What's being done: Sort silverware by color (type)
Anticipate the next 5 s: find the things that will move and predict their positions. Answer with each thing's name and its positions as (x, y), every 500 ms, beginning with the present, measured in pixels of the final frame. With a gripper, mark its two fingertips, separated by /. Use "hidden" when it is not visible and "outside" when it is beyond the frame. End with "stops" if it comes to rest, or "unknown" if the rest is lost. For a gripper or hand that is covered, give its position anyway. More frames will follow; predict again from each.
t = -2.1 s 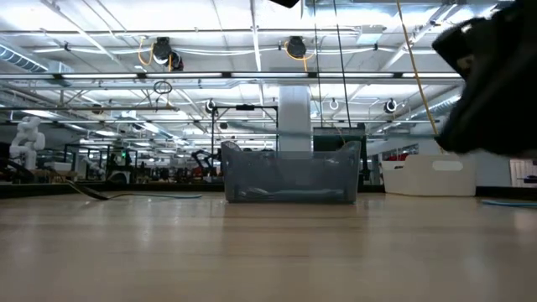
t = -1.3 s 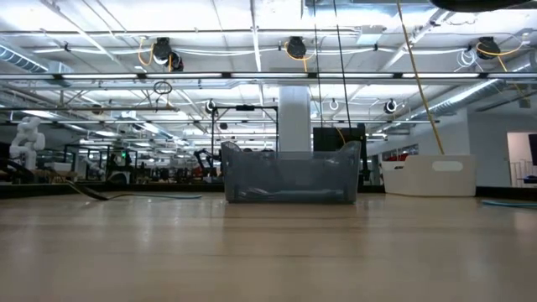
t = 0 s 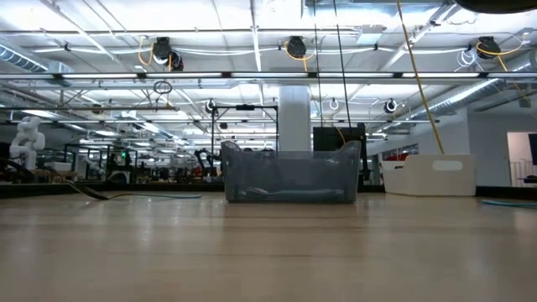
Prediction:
teal-handled spoon: (491, 5) (485, 6) (488, 4) (488, 4) (441, 13) (294, 35) hidden hidden hidden hidden hidden
robot's right gripper: outside outside outside outside outside outside outside outside outside outside/(445, 1) outside/(446, 11)

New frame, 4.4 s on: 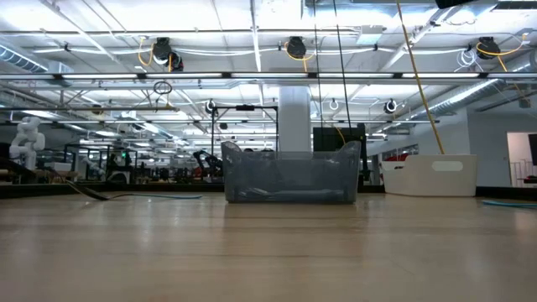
robot's left gripper: outside outside outside outside (96, 17)/(83, 15) (158, 80)/(155, 80) (153, 149)/(154, 151) (133, 181)/(134, 185) (128, 196)/(129, 201) (131, 199)/(131, 202) (132, 200)/(132, 201)
robot's right gripper: outside/(445, 0) outside/(446, 10) outside/(446, 11) outside/(446, 12) (491, 21)/(449, 29) (495, 69)/(456, 61) (528, 110)/(487, 99) outside/(497, 98) (523, 101)/(485, 89) stops

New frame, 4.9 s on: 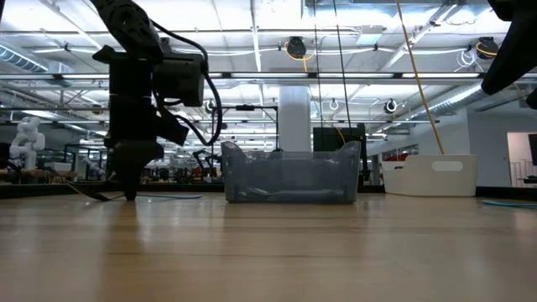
teal-handled knife: (125, 195) (119, 180) (115, 122) (60, 74) (33, 48) (15, 46) hidden hidden hidden hidden hidden
robot's left gripper: (132, 200)/(132, 201) (121, 189)/(121, 190) (130, 130)/(130, 131) (60, 75)/(60, 75) outside outside outside outside outside outside outside
robot's right gripper: (523, 101)/(485, 89) (521, 100)/(483, 88) (513, 96)/(477, 84) (513, 93)/(475, 81) (484, 80)/(449, 69) (460, 87)/(431, 75) (473, 88)/(441, 80) (491, 92)/(454, 86) stops

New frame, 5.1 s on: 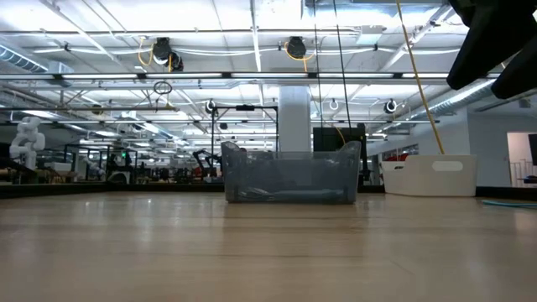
teal-handled spoon: (519, 205) (519, 205) (519, 205) (519, 205) (519, 205) (519, 205) (517, 205) (514, 206) (507, 207) (499, 173) (485, 116)
robot's right gripper: (489, 91)/(452, 84) (488, 91)/(451, 85) (488, 92)/(453, 86) outside outside outside outside outside outside outside (510, 122)/(509, 122)

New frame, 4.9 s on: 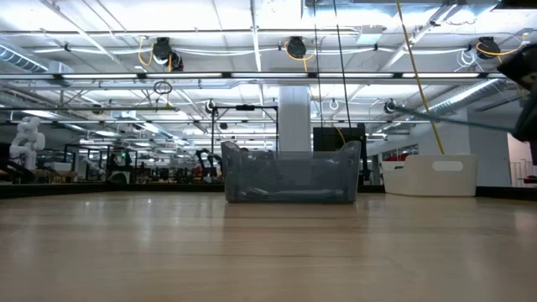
teal-handled spoon: (489, 127) (470, 75) (438, 83) (437, 82) (436, 81) (425, 84) (371, 96) (281, 96) (241, 17) (138, 17) hidden
robot's left gripper: outside outside outside (356, 68)/(410, 59) (368, 69)/(401, 64) (378, 70)/(389, 68) (339, 83)/(349, 81) (243, 84)/(251, 80) outside outside outside
robot's right gripper: (523, 137)/(523, 137) (490, 88)/(489, 89) (441, 90)/(440, 90) (434, 86)/(434, 87) (438, 88)/(437, 88) (439, 87)/(436, 87) (451, 84)/(423, 86) stops

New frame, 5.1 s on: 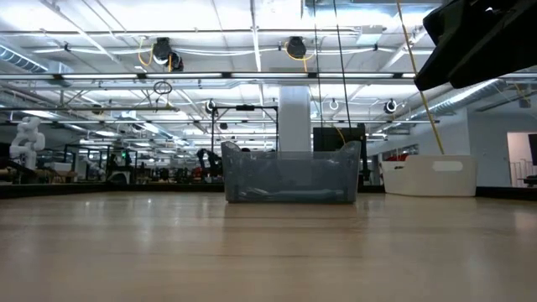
teal-handled spoon: hidden (92, 3) (12, 43) hidden hidden hidden hidden hidden hidden hidden hidden
robot's left gripper: outside outside outside outside outside outside outside outside outside outside (367, 20)/(367, 20)
robot's right gripper: (452, 81)/(422, 86) (452, 82)/(422, 85) (454, 83)/(423, 86) (454, 82)/(423, 86) (454, 83)/(422, 86) (454, 83)/(422, 86) (454, 83)/(423, 86) (445, 68)/(418, 71) (449, 8)/(447, 9) outside (465, 25)/(464, 25)

